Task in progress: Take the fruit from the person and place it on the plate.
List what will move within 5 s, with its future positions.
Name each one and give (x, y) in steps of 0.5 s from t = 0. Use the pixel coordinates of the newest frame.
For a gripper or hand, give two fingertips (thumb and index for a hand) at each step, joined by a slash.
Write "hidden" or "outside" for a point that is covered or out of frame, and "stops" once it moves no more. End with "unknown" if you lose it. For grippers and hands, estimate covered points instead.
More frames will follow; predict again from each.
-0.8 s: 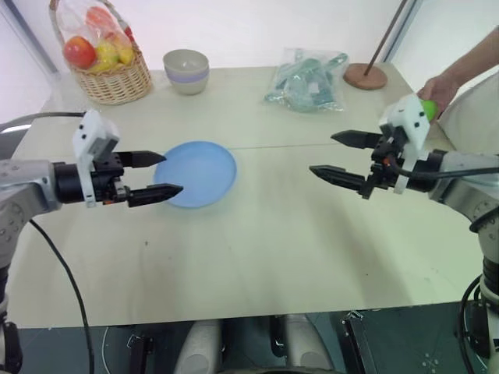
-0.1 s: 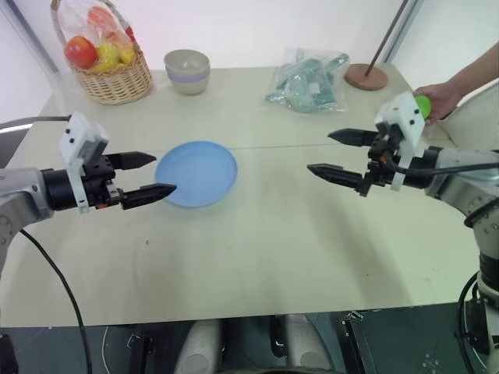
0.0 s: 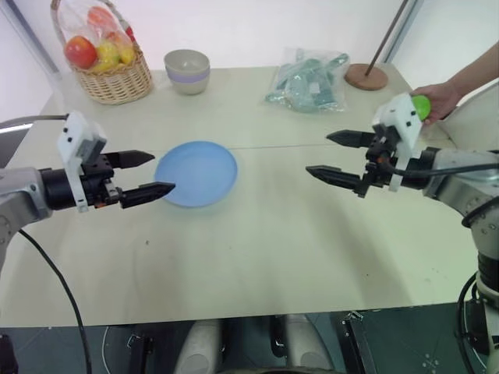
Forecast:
green pear: (416, 108) (412, 100) (297, 67) (183, 33) (114, 18) (118, 29) (121, 32) (123, 30) (125, 26) (128, 22) (162, 96)
left gripper: (155, 157)/(175, 185) (155, 142)/(181, 168) (130, 121)/(162, 139) (105, 100)/(143, 111) (94, 76)/(134, 80) (104, 55)/(145, 58) (111, 48)/(152, 49) (112, 46)/(153, 47) (114, 45)/(150, 46) (116, 44)/(148, 44) (152, 109)/(173, 117)
right gripper: (326, 137)/(305, 168) (333, 132)/(313, 161) (326, 126)/(305, 155) (320, 120)/(298, 149) (317, 116)/(294, 145) (318, 115)/(294, 144) (319, 114)/(294, 143) (320, 114)/(295, 143) (320, 114)/(295, 143) (320, 115)/(295, 144) (308, 108)/(285, 140)
person's hand: (411, 93)/(415, 101) (402, 88)/(410, 97) (288, 54)/(302, 70) (174, 20)/(194, 44) (104, 0)/(129, 26) (100, 3)/(128, 24) (99, 5)/(129, 22) (132, 7)/(156, 24) (212, 8)/(221, 28) (292, 9)/(287, 33) (398, 88)/(396, 97)

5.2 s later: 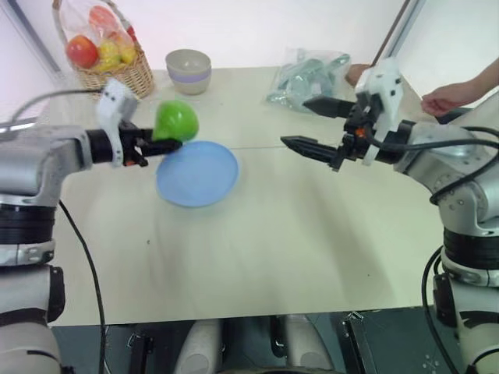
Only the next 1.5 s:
green pear: (175, 123) (196, 167) (194, 171) (200, 173)
left gripper: (166, 133)/(183, 143) (188, 170)/(199, 183) (185, 168)/(201, 188) (184, 163)/(198, 184)

